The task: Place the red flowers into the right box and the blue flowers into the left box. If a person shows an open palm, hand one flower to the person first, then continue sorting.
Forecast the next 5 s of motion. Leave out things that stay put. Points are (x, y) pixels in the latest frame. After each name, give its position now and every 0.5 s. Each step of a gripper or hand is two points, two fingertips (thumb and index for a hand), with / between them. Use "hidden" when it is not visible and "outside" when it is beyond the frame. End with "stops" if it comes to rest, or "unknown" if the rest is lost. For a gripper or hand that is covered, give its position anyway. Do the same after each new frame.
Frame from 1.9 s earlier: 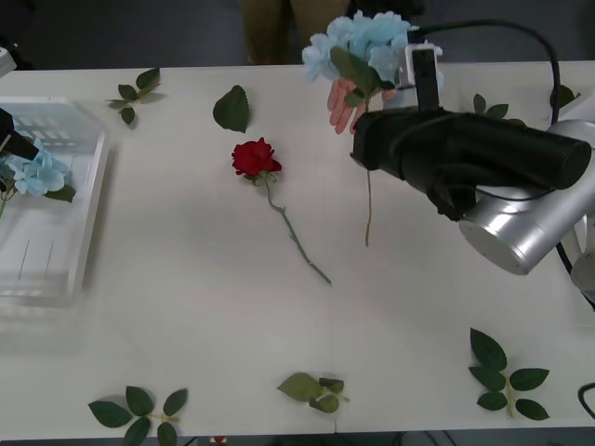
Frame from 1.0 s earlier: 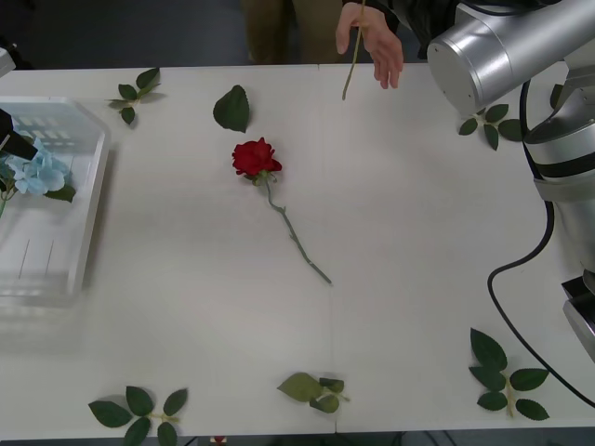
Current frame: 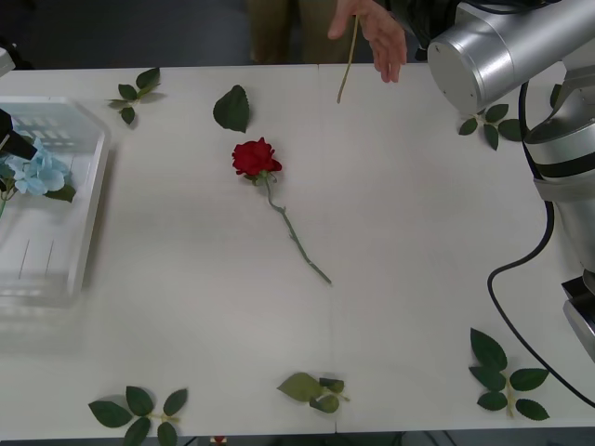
human hand: (331, 38)/(386, 82) (326, 50)/(354, 83) (329, 64)/(329, 85) (324, 63)/(325, 85) outside outside outside outside outside outside outside
robot's left gripper: (28, 152)/outside (27, 152)/outside (26, 152)/outside (26, 152)/outside (26, 152)/outside (26, 153)/outside (55, 157)/(11, 134) (188, 175)/(156, 155) (241, 219)/(197, 215) (278, 208)/(231, 222) (289, 215)/(245, 231)
robot's right gripper: outside outside outside outside (354, 4)/(411, 9) (368, 36)/(420, 43) (378, 139)/(417, 140) (411, 164)/(426, 153) (416, 156)/(428, 130) (417, 148)/(431, 123) (418, 145)/(433, 121)

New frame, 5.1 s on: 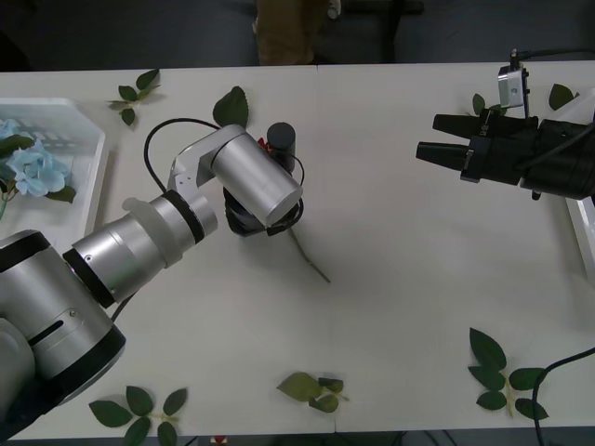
red rose with stem: (274, 197) (272, 197) (270, 202) (266, 201) (232, 147) (255, 68) (327, 30) (390, 49) (409, 58) (409, 57) (413, 52)
human hand: outside (323, 60)/(361, 85) (304, 111)/(339, 139) (303, 115)/(338, 143) (309, 117)/(342, 144) (300, 122)/(334, 149) (293, 125)/(328, 153) (290, 126)/(325, 154) (289, 126)/(323, 154) stops
robot's left gripper: (290, 212)/(246, 227) (278, 206)/(253, 213) (266, 208)/(265, 208) (264, 207)/(264, 207) (221, 161)/(220, 161) (246, 69)/(245, 69) (329, 12)/(328, 12) (381, 50)/(381, 50) (397, 68)/(397, 68) (397, 67)/(397, 66) (396, 63)/(396, 63)
robot's right gripper: (418, 145)/(433, 121) (418, 146)/(433, 121) (418, 146)/(433, 121) (418, 145)/(433, 121) (418, 145)/(433, 121) (430, 147)/(435, 132) (388, 160)/(384, 158) (381, 164)/(378, 163) (364, 138)/(363, 130) (339, 101)/(347, 94) (329, 101)/(330, 101)

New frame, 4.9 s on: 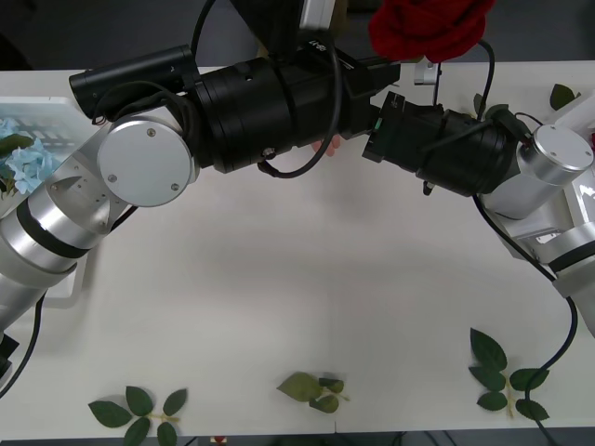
red rose with stem: (406, 54) (438, 43) (444, 33) (395, 29) (371, 20) (317, 33) (305, 39) (297, 42) (295, 42) (293, 40) (285, 37)
human hand: (286, 125)/(320, 153) (286, 124)/(318, 151) (285, 123)/(318, 150) (282, 121)/(316, 148) (280, 120)/(312, 147) (276, 118)/(308, 146) (263, 104)/(283, 136) (255, 96)/(268, 130) outside outside outside
robot's left gripper: (396, 63)/(396, 63) (405, 67)/(388, 57) (416, 75)/(366, 48) (324, 100)/(283, 66) (193, 170)/(185, 120) (177, 219)/(184, 192) (195, 206)/(194, 181) (203, 202)/(197, 178) (205, 201)/(200, 177) (208, 209)/(207, 184) (228, 223)/(231, 198)
robot's right gripper: (329, 101)/(330, 101) (339, 94)/(340, 93) (394, 70)/(394, 70) outside outside outside (296, 15)/(298, 16) (297, 16)/(298, 16) (297, 14)/(299, 14) (286, 11)/(308, 14) (262, 7)/(326, 17)

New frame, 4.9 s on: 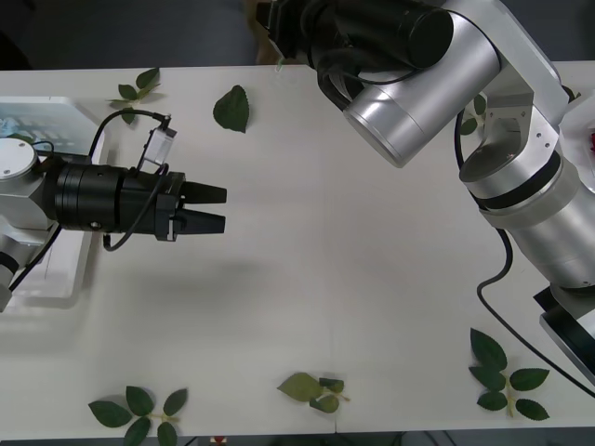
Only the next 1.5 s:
robot's left gripper: (225, 223)/(227, 197) (233, 229)/(236, 203) stops
robot's right gripper: (264, 7)/(328, 17) (297, 36)/(354, 52) (372, 113)/(396, 97) (406, 198)/(406, 154)

